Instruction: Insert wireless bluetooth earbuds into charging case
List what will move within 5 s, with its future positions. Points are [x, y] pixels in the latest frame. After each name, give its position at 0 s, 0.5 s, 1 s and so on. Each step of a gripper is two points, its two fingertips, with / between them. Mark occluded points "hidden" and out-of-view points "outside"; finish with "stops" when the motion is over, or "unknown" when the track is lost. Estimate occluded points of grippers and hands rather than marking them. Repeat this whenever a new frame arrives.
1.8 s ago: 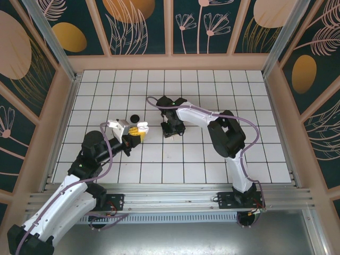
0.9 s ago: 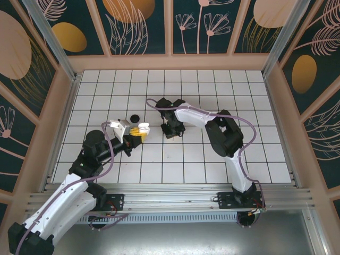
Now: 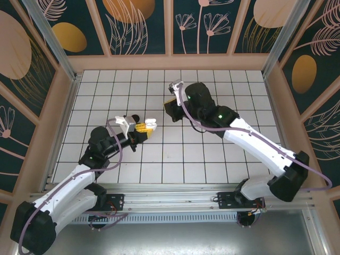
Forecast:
white earbud: hidden [151, 118] [146, 124] [146, 124] [146, 124] [145, 124] [145, 124] [145, 125] [145, 127] stops
robot's right gripper: [164, 103]/[165, 102] [151, 113]/[152, 111] [144, 120]/[144, 119] [145, 120]/[146, 119] [147, 121]/[147, 120] [146, 126]/[149, 119] [147, 124]/[152, 113] [169, 96]/[176, 92] [170, 108]/[175, 107] [176, 112]/[178, 112] [177, 116]/[177, 116]

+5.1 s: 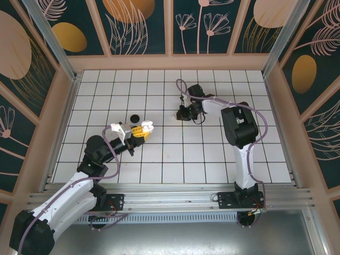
white charging case: [147, 127] [147, 127] [147, 127] [147, 127] [147, 127] [146, 127] [146, 127] [146, 127] [149, 124] [150, 116] [150, 111]
white earbud: [145, 128] [145, 128] [145, 128] [145, 128] [145, 128] [144, 128] [144, 128] [144, 128] [147, 125] [148, 116] [149, 111]
robot's left gripper: [146, 129]/[147, 130] [146, 129]/[147, 130] [146, 129]/[147, 130] [146, 129]/[147, 130] [146, 129]/[147, 130] [145, 129]/[146, 130] [144, 129]/[145, 131] [144, 129]/[145, 131] [148, 126]/[149, 127] [149, 117]/[150, 118] [150, 113]/[151, 114]
robot's right gripper: [177, 117]/[177, 117] [174, 118]/[174, 118] [175, 114]/[177, 115] [172, 110]/[177, 110] [171, 113]/[175, 113] [170, 114]/[174, 114] [169, 114]/[172, 114] [170, 111]/[173, 111] [171, 96]/[174, 96] [171, 91]/[175, 91] [161, 95]/[164, 94]

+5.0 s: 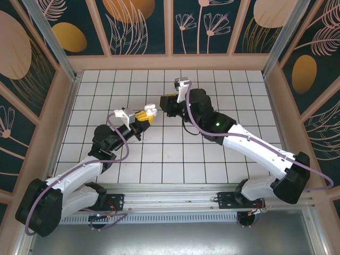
white charging case: [150, 110] [150, 110] [150, 110] [149, 110] [149, 109] [148, 109] [149, 112] [152, 118] [154, 120] [155, 119] [156, 117]
white earbud: [149, 111] [148, 110] [148, 110] [147, 110] [147, 110] [147, 110] [147, 113] [151, 119] [152, 120] hidden hidden
robot's left gripper: [150, 113]/[151, 114] [149, 112]/[150, 113] [149, 112]/[150, 113] [149, 112]/[150, 113] [149, 112]/[150, 113] [148, 112]/[150, 113] [147, 113]/[148, 114] [152, 121]/[153, 122] [153, 121]/[154, 123] [154, 120]/[154, 121] [157, 113]/[158, 114]
robot's right gripper: [160, 96]/[164, 94] [153, 98]/[157, 97] [152, 100]/[155, 99] [152, 102]/[155, 101] [151, 105]/[154, 103] [149, 107]/[156, 105] [155, 94]/[165, 91] [156, 99]/[159, 98] [152, 110]/[153, 109] [155, 117]/[156, 115] [176, 102]/[179, 101]

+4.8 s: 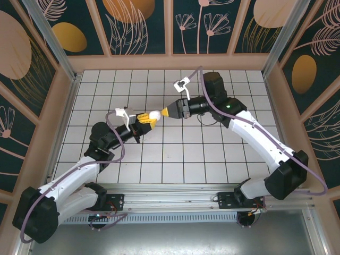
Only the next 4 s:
white charging case: [155, 116] [157, 118] [160, 121] hidden [156, 117] stops
robot's left gripper: [153, 116]/[154, 117] [159, 118]/[160, 118] [160, 122]/[161, 122] [158, 119]/[161, 119] [145, 110]/[154, 110] [101, 95]/[121, 94] [94, 114]/[113, 113] [91, 117]/[111, 115] [91, 116]/[110, 113]
robot's right gripper: [162, 111]/[163, 110] [190, 108]/[194, 108] [189, 118]/[194, 119] [189, 120]/[195, 121] [208, 105]/[222, 105] [235, 116]/[255, 120] [239, 119]/[257, 124] [233, 117]/[251, 120] [233, 115]/[252, 118]

